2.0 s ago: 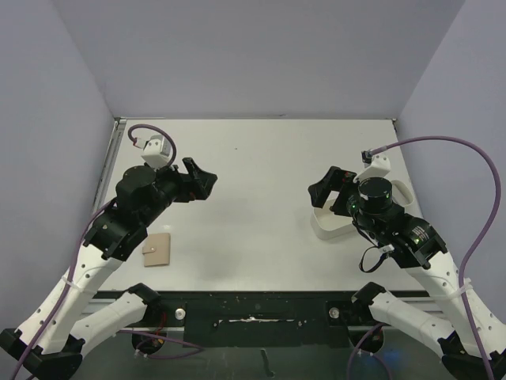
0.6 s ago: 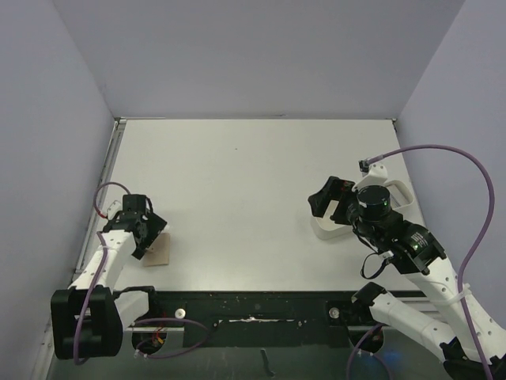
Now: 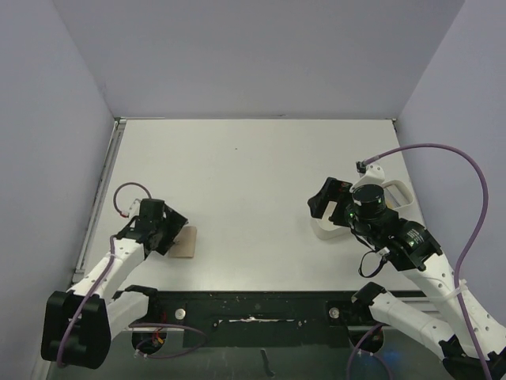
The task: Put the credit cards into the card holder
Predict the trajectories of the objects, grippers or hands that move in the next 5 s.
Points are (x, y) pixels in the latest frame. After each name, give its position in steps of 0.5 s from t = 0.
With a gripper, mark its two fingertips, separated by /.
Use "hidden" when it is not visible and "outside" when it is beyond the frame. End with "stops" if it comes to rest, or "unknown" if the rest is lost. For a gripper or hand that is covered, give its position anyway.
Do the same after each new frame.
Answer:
tan card holder: (183, 242) (217, 248) (227, 250) (230, 249) (231, 248) (231, 247) (236, 244) (245, 240) (247, 241) (247, 243) (249, 245)
robot's left gripper: (175, 242)/(187, 223) (216, 248)/(229, 232) (207, 243)/(219, 236) (211, 262)/(215, 260) (223, 262)/(225, 260) (223, 261)/(227, 258) (228, 236)/(236, 232) (234, 241)/(242, 238) (239, 250)/(247, 247) (231, 251)/(235, 250) (231, 249)/(236, 248)
robot's right gripper: (311, 200)/(338, 206) (309, 201)/(335, 209) (284, 221)/(296, 226) (244, 237)/(253, 239) (239, 241)/(246, 242) (240, 245)/(241, 245) (246, 236)/(246, 236) (252, 237)/(252, 237) (252, 238)/(252, 238) (252, 240)/(252, 240) (257, 246)/(257, 246)

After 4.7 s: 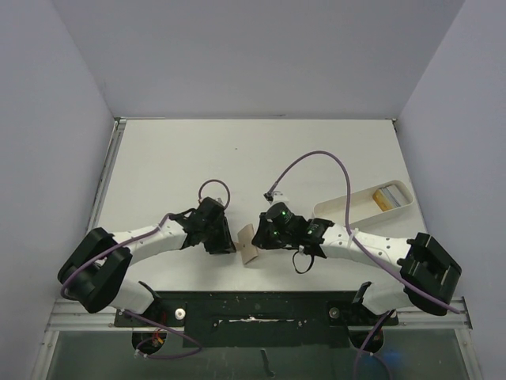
robot's left gripper: (230, 251)/(234, 250) (232, 250)/(235, 249) (241, 242)/(241, 242) (244, 241)/(244, 241) (247, 234)/(247, 234) (229, 244)/(229, 244) (214, 250)/(214, 250) (212, 254)/(212, 254) (213, 255)/(213, 255) (215, 251)/(219, 250) (231, 235)/(238, 232)
robot's right gripper: (254, 242)/(254, 242) (258, 247)/(258, 247) (258, 247)/(271, 248) (252, 244)/(267, 244) (254, 245)/(266, 245) (254, 244)/(265, 245) (256, 242)/(264, 243) (260, 245)/(270, 247) (259, 246)/(262, 246) (260, 240)/(260, 240) (267, 242)/(267, 242)

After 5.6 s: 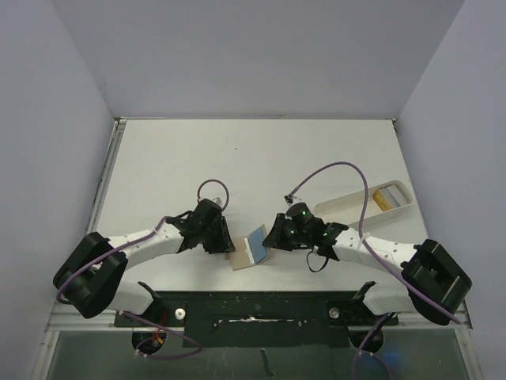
tan card holder: (249, 248) (248, 248) (247, 248) (247, 249) (247, 249) (247, 249) (247, 249) (247, 249) (250, 250) (256, 250) (259, 250)
robot's left gripper: (230, 250)/(234, 249) (231, 250)/(235, 249) (233, 249)/(236, 248) (234, 249)/(237, 248) (234, 249)/(237, 248) (234, 249)/(237, 248) (234, 249)/(237, 248) (232, 234)/(237, 232) (247, 246)/(250, 244) (261, 246)/(264, 245) (262, 246)/(265, 246)
robot's right gripper: (264, 243)/(265, 244) (260, 242)/(261, 242) (256, 244)/(257, 244) (255, 245)/(256, 245) (255, 245)/(255, 246) (254, 246)/(255, 246) (255, 246)/(255, 246) (258, 246)/(258, 246) (263, 247)/(267, 248) (276, 235)/(287, 236) (335, 193)/(347, 195)

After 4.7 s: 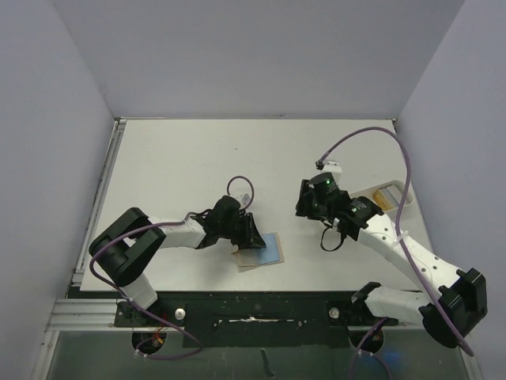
gold credit card: (383, 201) hidden (383, 201) (383, 201) (382, 201) (382, 201) (383, 200) (385, 198) (386, 197) hidden (287, 222)
robot's left gripper: (262, 246)/(265, 245) (262, 247)/(265, 246) (259, 246)/(262, 246) (256, 246)/(259, 245) (256, 245)/(259, 245) (255, 247)/(258, 246) (254, 248)/(257, 248) (253, 249)/(256, 249) (249, 250)/(253, 249) (244, 248)/(248, 248) (246, 240)/(251, 239)
robot's right gripper: (299, 207)/(311, 209) (358, 186)/(370, 186) (378, 189)/(392, 188) (380, 199)/(393, 195) (383, 197)/(395, 193) (384, 197)/(390, 195) (386, 196)/(391, 194) (387, 194)/(387, 194) (378, 176)/(378, 176) (336, 171)/(336, 171) (296, 211)/(296, 211)

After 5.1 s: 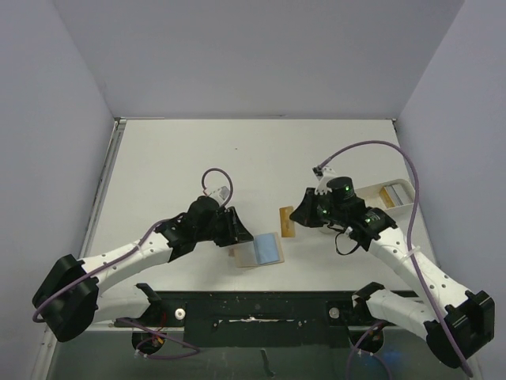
gold credit card: (287, 222) (267, 226) (263, 229) (263, 228) (264, 229) (265, 231) stops
robot's left gripper: (247, 239)/(252, 238) (254, 238)/(260, 236) stops
robot's right gripper: (292, 216)/(292, 216) (271, 220)/(271, 220) (267, 223)/(267, 223) (266, 222)/(267, 222) (273, 226)/(273, 226) (271, 227)/(272, 227) (277, 224)/(277, 224) (278, 225)/(279, 226) (264, 232)/(268, 233) (267, 233)/(268, 233) (268, 231)/(268, 231)

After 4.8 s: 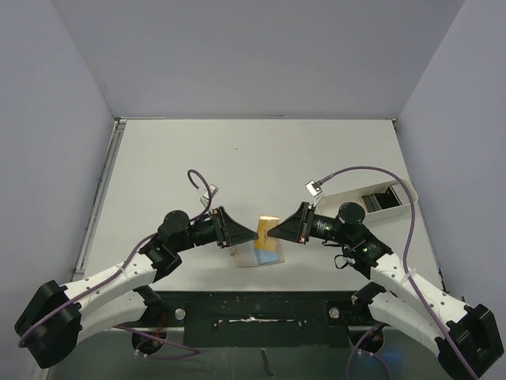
gold credit card: (267, 233) (267, 232) (264, 233) (257, 237) (253, 242) (252, 247) stops
gold credit card: hidden hidden (274, 226) (287, 221) (285, 227) (279, 235) (280, 244) (280, 245) (280, 245) (283, 246) (292, 238)
robot's left gripper: (256, 235)/(257, 235) (258, 238)/(260, 237) (257, 238)/(257, 238) (251, 240)/(251, 240) (248, 247)/(248, 247) (247, 250)/(247, 250) stops
robot's right gripper: (268, 232)/(268, 232) (267, 231)/(267, 231) (274, 225)/(274, 226) (289, 215)/(289, 215) (282, 230)/(282, 230) (278, 234)/(278, 234) (280, 243)/(280, 243) (281, 245)/(281, 245) (281, 245)/(281, 245) (284, 246)/(284, 246) (291, 238)/(291, 238)

